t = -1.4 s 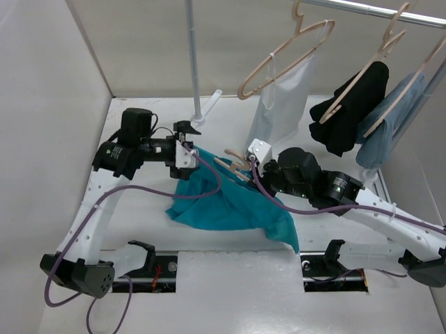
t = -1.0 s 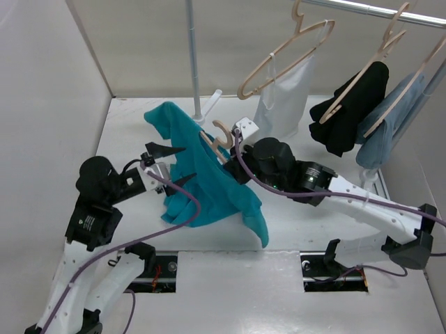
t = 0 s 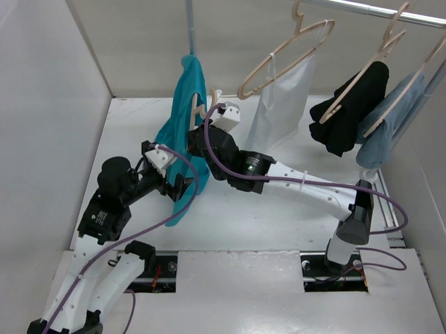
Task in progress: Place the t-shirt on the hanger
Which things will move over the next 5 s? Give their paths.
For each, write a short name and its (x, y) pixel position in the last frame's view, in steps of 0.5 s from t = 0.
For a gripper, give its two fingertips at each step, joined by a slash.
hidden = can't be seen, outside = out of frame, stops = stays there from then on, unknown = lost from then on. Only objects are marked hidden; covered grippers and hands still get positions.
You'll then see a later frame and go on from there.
teal t-shirt: (184, 141) (181, 145) (187, 143) (191, 150) (184, 141) (193, 105) (219, 75) (231, 75) (234, 75) (232, 75) (230, 76)
beige hanger for the teal t-shirt: (194, 122) (193, 124) (196, 118) (196, 120) (188, 105) (200, 66) (223, 31) (234, 24) (235, 26) stops
robot's left gripper: (173, 155)/(194, 177) (179, 156)/(192, 172) (179, 159)/(181, 161) (179, 159)/(181, 160) (175, 143)/(177, 144) (178, 104)/(180, 105) (201, 60)/(203, 61) (213, 51)/(215, 52) (210, 63)/(216, 66) (187, 44)/(217, 59) (100, 107)/(134, 103)
robot's right gripper: (190, 132)/(191, 132) (187, 137)/(187, 138) (187, 133)/(187, 133) (175, 141)/(192, 139) (186, 137)/(213, 127) (205, 157)/(230, 143) (212, 161)/(237, 146) (214, 165)/(238, 150) (217, 166)/(241, 152) (231, 181)/(254, 166) (272, 212)/(294, 209)

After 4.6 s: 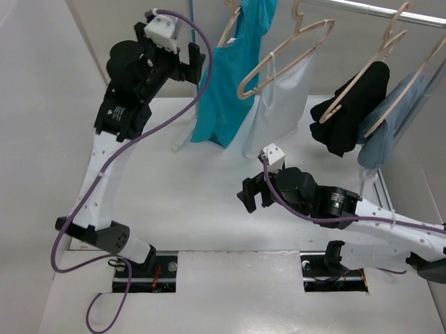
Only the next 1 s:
robot's left gripper: (169, 40)/(203, 54) (112, 144)/(141, 138) (119, 159)/(147, 153)
robot's right gripper: (238, 193)/(260, 178) (287, 213)/(306, 215) (290, 217)/(312, 220)

